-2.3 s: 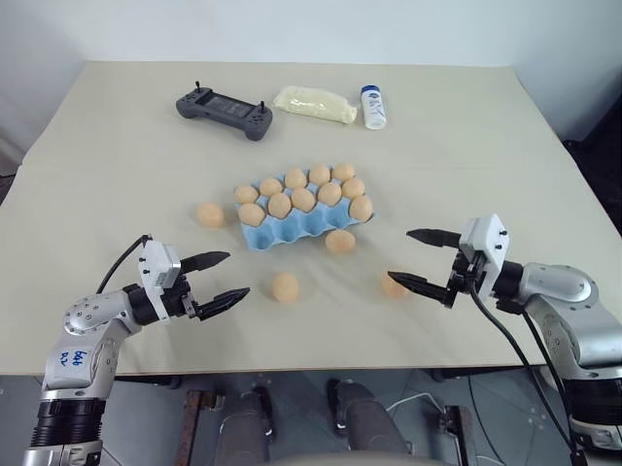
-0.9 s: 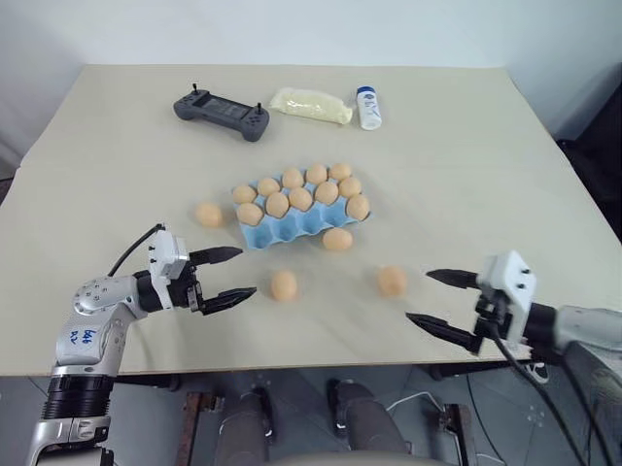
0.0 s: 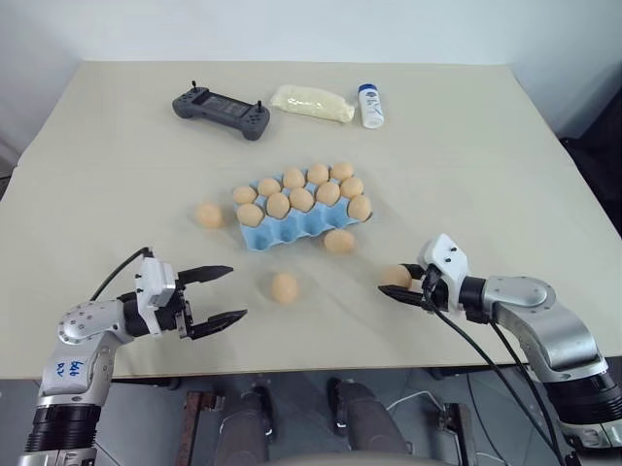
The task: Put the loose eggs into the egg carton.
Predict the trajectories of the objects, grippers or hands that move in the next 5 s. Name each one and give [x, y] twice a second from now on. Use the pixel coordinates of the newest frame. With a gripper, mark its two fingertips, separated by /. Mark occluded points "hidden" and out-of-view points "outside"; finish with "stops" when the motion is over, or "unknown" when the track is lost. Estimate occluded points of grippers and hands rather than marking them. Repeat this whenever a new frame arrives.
brown egg: [396, 279] [370, 240] [336, 204] [329, 208] [333, 211] [331, 211] [331, 211] [330, 210] [328, 210] hidden hidden
brown egg: [339, 242] [334, 241] [330, 241] [332, 240] [336, 241] [335, 239] [334, 239] [332, 241] [327, 211] [307, 195] [298, 208]
left gripper: [234, 269]/[247, 312] [223, 266]/[241, 307] [221, 265]/[241, 305] [219, 265]/[240, 305] [217, 265]/[238, 304] [215, 264]/[235, 303] [213, 264]/[234, 303] [212, 263]/[234, 301] [216, 259]/[238, 296] [220, 255]/[242, 292] [220, 251]/[245, 290]
right gripper: [399, 265]/[377, 287] [374, 227]/[352, 249] [340, 192]/[319, 214] [352, 200]/[332, 229] [395, 224]/[374, 260] [391, 236]/[371, 271] [358, 229]/[337, 260] [335, 227]/[319, 249] [326, 198]/[312, 216] [307, 180]/[293, 201] [312, 186]/[296, 216]

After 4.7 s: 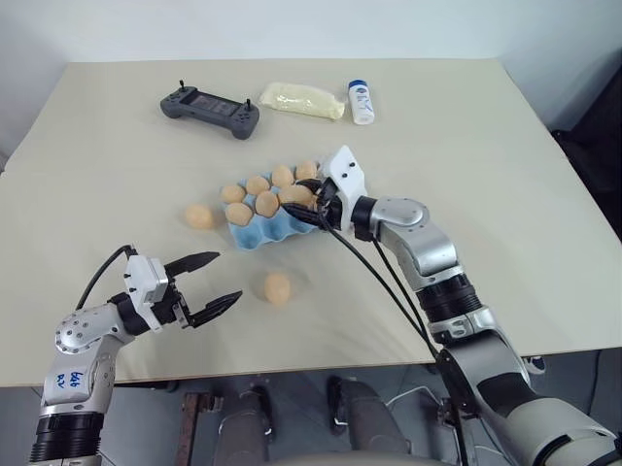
brown egg: hidden [326, 210] [326, 210] [324, 208] [328, 208] [333, 208] stops
brown egg: [295, 198] [300, 214] [301, 220] [301, 218] [304, 218] [309, 217] stops
brown egg: [277, 288] [277, 288] [279, 287] [279, 284] [282, 283] [285, 283] [286, 267] [276, 209] [294, 198] [290, 222] [288, 223]
brown egg: [199, 217] [200, 217] [200, 217] [200, 215] [205, 214] [210, 213] [210, 213] [219, 211] [220, 212] [222, 212] [217, 211]
left gripper: [221, 253]/[243, 291] [220, 250]/[247, 288] [195, 256]/[235, 288] [224, 257]/[269, 280] [256, 262]/[294, 287] [271, 273]/[304, 292] [272, 259]/[298, 275] [260, 204]/[292, 214] [280, 194]/[310, 204] [280, 197]/[320, 212] [234, 229]/[271, 251]
right gripper: [295, 183]/[281, 205] [323, 189]/[307, 224] [359, 222]/[358, 270] [359, 241]/[368, 287] [352, 242]/[363, 289] [354, 245]/[364, 293] [366, 233]/[373, 282] [380, 239]/[381, 284] [382, 244]/[380, 288] [382, 242]/[380, 286] [383, 241]/[381, 283]

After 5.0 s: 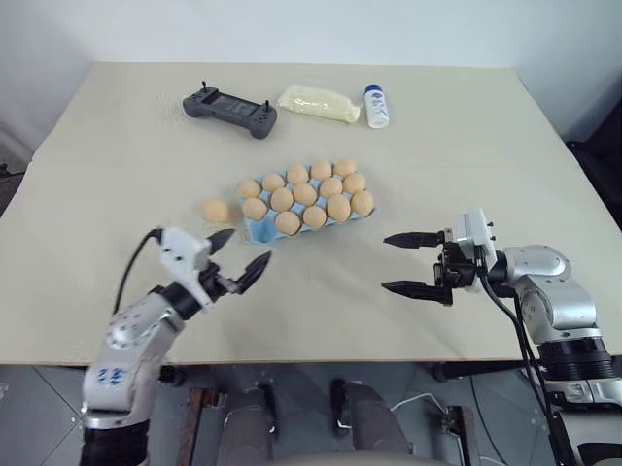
brown egg: [217, 211] [219, 211] [215, 210] [214, 209] [218, 195] [207, 196] [203, 199] [207, 199] [216, 198] [218, 198] [213, 185]
left gripper: [234, 229]/[271, 251] [153, 227]/[194, 242] [173, 210]/[211, 224] [197, 203]/[229, 214] [205, 187]/[215, 191] [204, 181]/[209, 183] [190, 155]/[226, 169] [192, 157]/[233, 169] [205, 183]/[238, 188] [210, 192]/[238, 194] [215, 171]/[238, 180]
right gripper: [383, 241]/[381, 283] [389, 220]/[384, 264] [400, 214]/[391, 256] [405, 217]/[394, 258] [406, 217]/[394, 258] [403, 220]/[392, 260] [400, 222]/[389, 262] [399, 223]/[388, 263] stops

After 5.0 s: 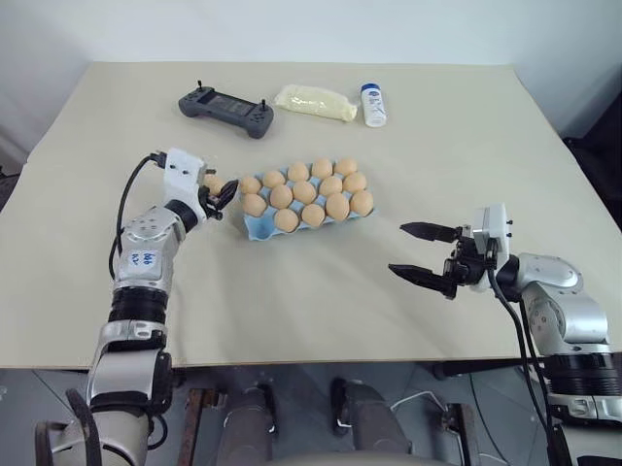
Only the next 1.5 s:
brown egg: [213, 185] [243, 202] [259, 221] [258, 223]
left gripper: [215, 171]/[238, 180] [255, 185]/[273, 201] [259, 191]/[288, 216] [206, 184]/[238, 205]

